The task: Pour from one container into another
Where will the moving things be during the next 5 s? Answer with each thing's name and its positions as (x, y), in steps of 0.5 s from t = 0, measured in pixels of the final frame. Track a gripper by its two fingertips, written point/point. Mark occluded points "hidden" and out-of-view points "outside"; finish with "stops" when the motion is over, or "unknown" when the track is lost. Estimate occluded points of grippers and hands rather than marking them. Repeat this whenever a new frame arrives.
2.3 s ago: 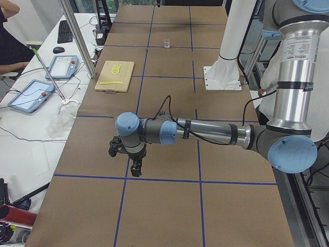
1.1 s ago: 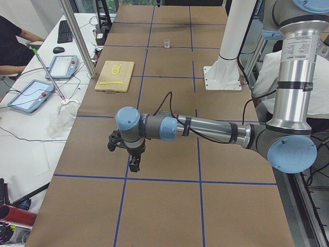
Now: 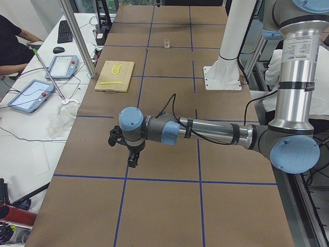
robot's left gripper: (135, 163)/(141, 146) (128, 155)/(136, 139) (134, 145)/(139, 132) (151, 143)/(154, 129) (157, 141)/(160, 127) (165, 139)/(167, 126) (173, 135)/(175, 122) (175, 133)/(178, 120) (175, 126)/(178, 114) (175, 125)/(177, 113) (169, 122)/(172, 111)

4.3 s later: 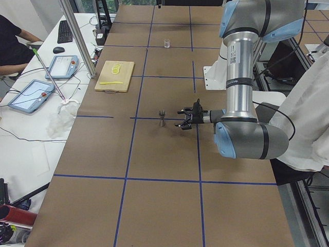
metal jigger: (162, 118) (162, 118) (162, 118) (162, 118) (162, 118) (162, 118) (162, 118) (162, 117) (161, 117) (162, 114) (163, 110)
robot's left gripper: (175, 125)/(177, 113) (173, 124)/(175, 113) (165, 122)/(167, 112) (162, 124)/(163, 113) (159, 125)/(160, 114) (158, 123)/(159, 113) (157, 123)/(158, 115) (156, 122)/(157, 117) (156, 120)/(157, 118) (157, 118)/(157, 116) (157, 113)/(158, 111)

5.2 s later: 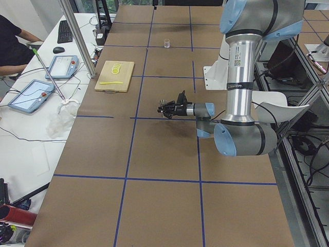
metal jigger: (163, 108) (163, 104) (163, 102) stops
robot's left gripper: (157, 110)/(158, 108) (158, 105)/(158, 103) stops
robot's right gripper: (156, 11)/(154, 8) (157, 18)/(155, 16) (162, 26)/(161, 23) (168, 34)/(167, 30) (175, 40)/(174, 35) (175, 45)/(174, 39) (174, 46)/(174, 40) (172, 46)/(171, 40) (169, 47)/(169, 41) stops

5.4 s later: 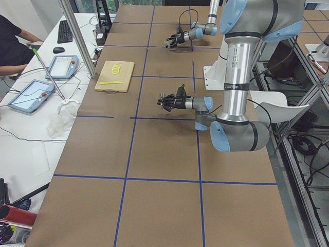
metal jigger: (162, 101) (162, 101) (162, 101) (162, 101) (162, 101) (163, 95) (164, 88) (166, 81) (165, 73) (164, 68) (164, 63)
robot's left gripper: (157, 103)/(158, 101) (157, 103)/(158, 101) (157, 103)/(158, 101) (157, 103)/(158, 101) (157, 103)/(158, 101) (158, 101)/(159, 99) (159, 91)/(160, 89) (161, 84)/(162, 83) (161, 75)/(162, 74) (159, 66)/(161, 65) (160, 61)/(162, 60)
robot's right gripper: (166, 47)/(166, 41) (165, 47)/(166, 41) (165, 48)/(165, 42) (164, 47)/(164, 44) (163, 47)/(163, 44) (161, 47)/(161, 44) (161, 46)/(160, 42) (161, 44)/(160, 40) (163, 41)/(162, 37) (166, 41)/(165, 37) (166, 43)/(164, 38)

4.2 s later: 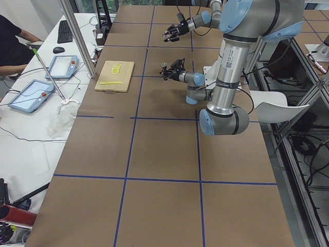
metal jigger: (164, 70) (164, 66) (164, 62) (163, 58) stops
robot's left gripper: (160, 72)/(162, 71) (159, 65)/(161, 63) (160, 60)/(162, 59) stops

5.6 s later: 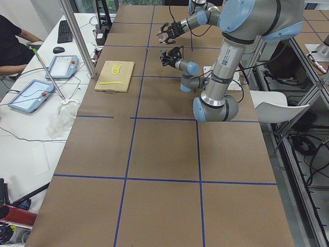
metal jigger: (163, 56) (163, 56) (163, 56) (163, 56) (163, 56) (163, 56) (163, 56) (163, 57) (163, 58) (162, 62) (161, 71)
robot's left gripper: (161, 58)/(162, 57) (161, 57)/(162, 56) (161, 57)/(163, 56) (161, 58)/(162, 56) (161, 58)/(162, 56) (161, 57)/(163, 56) (161, 57)/(162, 56) (161, 57)/(162, 56) (160, 59)/(162, 58) (160, 61)/(162, 60) (158, 66)/(160, 65)

